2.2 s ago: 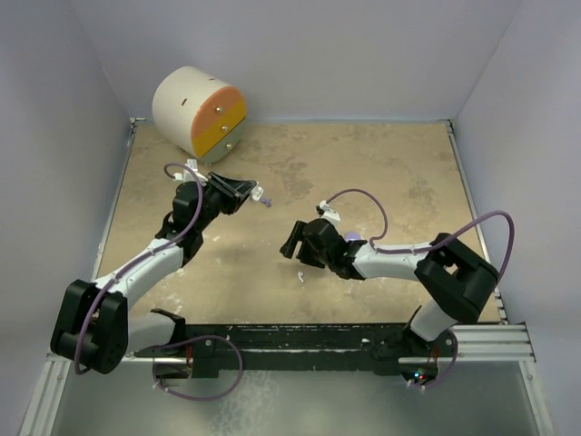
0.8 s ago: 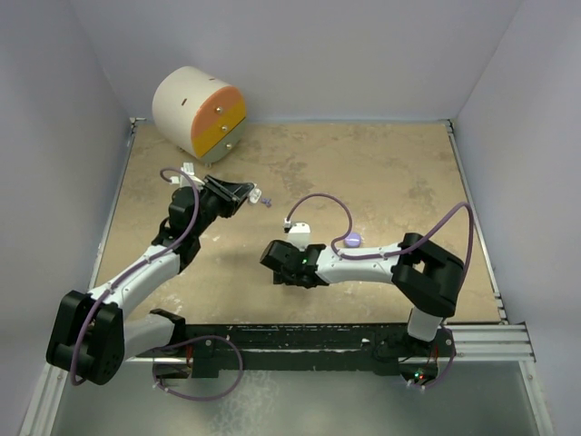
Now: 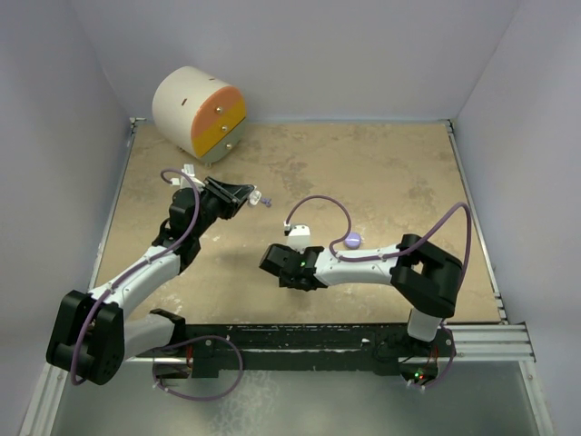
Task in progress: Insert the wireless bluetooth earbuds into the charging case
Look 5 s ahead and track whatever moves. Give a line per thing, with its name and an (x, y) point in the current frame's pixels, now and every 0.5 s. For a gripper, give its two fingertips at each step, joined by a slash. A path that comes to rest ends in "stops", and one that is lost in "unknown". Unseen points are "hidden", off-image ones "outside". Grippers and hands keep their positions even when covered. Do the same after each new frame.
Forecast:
white charging case: (255, 197) (255, 197) (255, 197) (255, 197) (254, 196) (249, 191) (244, 180) (246, 172) (248, 167) (254, 167) (258, 170)
white earbud: hidden hidden hidden hidden hidden hidden hidden (279, 170) (277, 175) (277, 185) (280, 187)
robot's left gripper: (250, 190)/(252, 187) (250, 190)/(252, 187) (250, 190)/(252, 187) (250, 190)/(252, 187) (250, 190)/(252, 187) (242, 185)/(244, 181) (239, 175)/(240, 171) (241, 167)/(241, 163) (242, 163)/(240, 159) (252, 163)/(251, 159) (253, 167)/(252, 163)
robot's right gripper: (287, 279)/(300, 278) (291, 280)/(299, 279) (290, 280)/(300, 279) (292, 279)/(299, 279) (292, 277)/(296, 277) (285, 249)/(289, 249) (281, 189)/(284, 188) (280, 173)/(283, 172) (275, 178)/(278, 176) (277, 188)/(280, 186) (280, 188)/(282, 187)

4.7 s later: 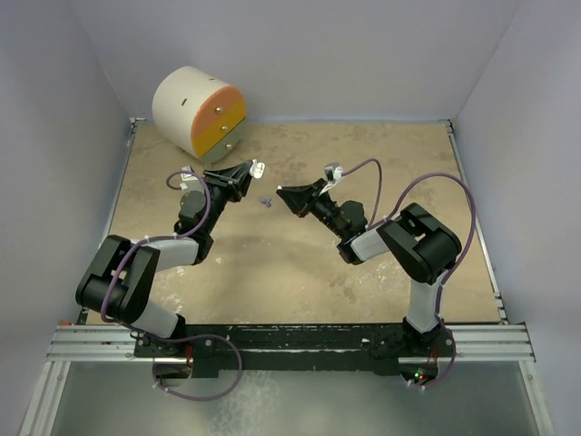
white charging case: (258, 169) (259, 171) (259, 170) (261, 164) (265, 164) (267, 164) (268, 163) stops
white earbud: (279, 187) (280, 184) (274, 171) (271, 162) (271, 159) stops
robot's left gripper: (253, 166)/(251, 162) (254, 168)/(252, 164) (254, 166)/(253, 162) (255, 162)/(254, 158) (262, 161)/(261, 157) (265, 161)/(263, 157) (266, 160)/(264, 156) stops
robot's right gripper: (279, 189)/(281, 187) (280, 187)/(282, 186) (274, 174)/(276, 172) (272, 161)/(274, 159) stops

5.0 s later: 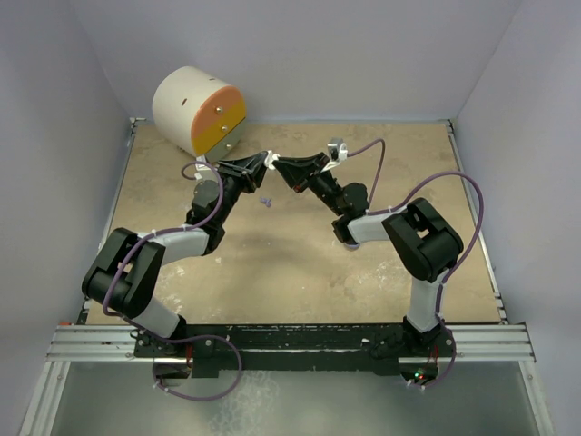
robot's right gripper: (275, 160)/(277, 158) (275, 160)/(277, 158) (276, 163)/(279, 159) (281, 169)/(286, 165) (308, 138)/(319, 130) (301, 138)/(330, 129) (296, 148)/(324, 140) (288, 151)/(315, 141) (282, 156)/(309, 146) stops

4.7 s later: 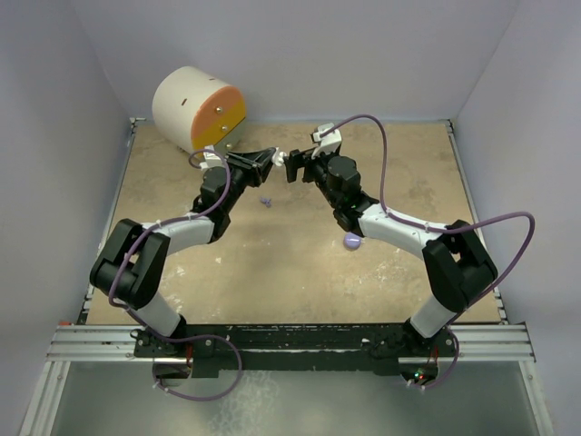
white charging case: (279, 158) (277, 155) (275, 152) (272, 149) (280, 146) (281, 151) (281, 155) (274, 158) (264, 172) (259, 180) (261, 179)
white earbud: (281, 157) (279, 154) (277, 151) (274, 148) (282, 145) (283, 150) hidden hidden hidden hidden hidden
robot's left gripper: (275, 154)/(274, 149) (275, 153)/(274, 149) (274, 152)/(274, 147) (268, 147)/(267, 142) (275, 144)/(274, 139) (275, 149)/(274, 144) (274, 154)/(273, 150) (272, 159)/(272, 154) (257, 172)/(258, 168) (248, 181)/(250, 177) (257, 172)/(259, 168)
robot's right gripper: (284, 157)/(312, 148) (284, 158)/(312, 149) (288, 154)/(317, 146) (293, 163)/(324, 153) (278, 174)/(308, 162) (277, 169)/(307, 158) (276, 163)/(308, 153) (290, 162)/(322, 156) (307, 160)/(340, 156) (302, 163)/(334, 158) (301, 168)/(333, 162)

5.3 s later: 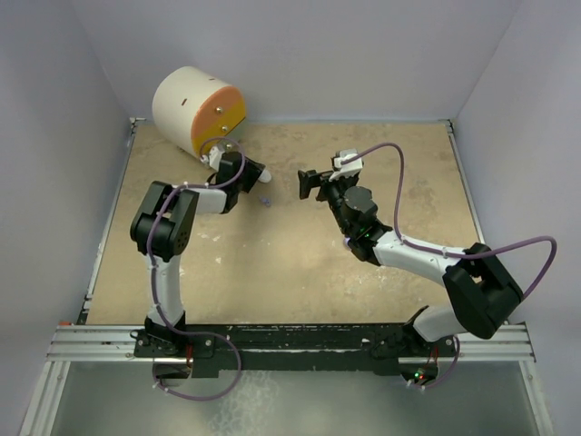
purple charging case: (352, 240) hidden hidden (352, 240) (352, 240) (352, 240) (352, 240) (352, 240) (350, 239) (347, 238) (326, 225)
robot's left gripper: (256, 175)/(263, 166) (236, 174)/(247, 157) (265, 183)/(278, 172) (286, 200)/(301, 193) (306, 219)/(323, 216) (305, 221)/(323, 218) (291, 196)/(306, 188) (288, 203)/(302, 195) (284, 203)/(298, 194) (281, 204)/(294, 195) (272, 204)/(284, 194)
robot's right gripper: (300, 170)/(332, 163) (297, 185)/(327, 184) (309, 218)/(337, 225) (322, 220)/(348, 235) (353, 168)/(378, 186) (355, 180)/(381, 194) (338, 222)/(365, 237) (342, 240)/(369, 254) (340, 233)/(365, 246) (338, 232)/(358, 241) (323, 225)/(337, 230)

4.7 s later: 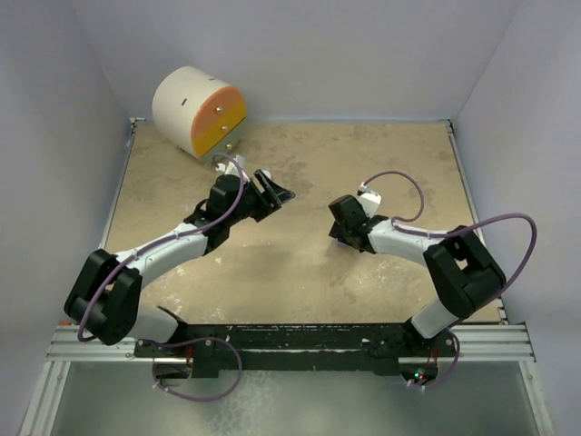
purple charging case: (345, 237) (309, 215) (287, 202) (287, 202) (288, 204) (290, 207) (289, 205) hidden hidden hidden (287, 194)
robot's left gripper: (280, 203)/(293, 194) (256, 199)/(268, 187) (231, 195)/(242, 182) (231, 197)/(242, 184) (239, 193)/(249, 180) (239, 192)/(250, 179) (239, 194)/(249, 181) (238, 194)/(248, 180) (240, 194)/(250, 181) (260, 190)/(267, 180) (271, 195)/(279, 185)
robot's right gripper: (336, 232)/(351, 238) (301, 212)/(315, 215) (275, 197)/(300, 199) (288, 189)/(314, 183) (286, 201)/(308, 188) (285, 212)/(305, 198) (283, 210)/(302, 198) (281, 208)/(295, 198) (287, 211)/(298, 203) (285, 198)/(296, 187) (281, 202)/(291, 191)

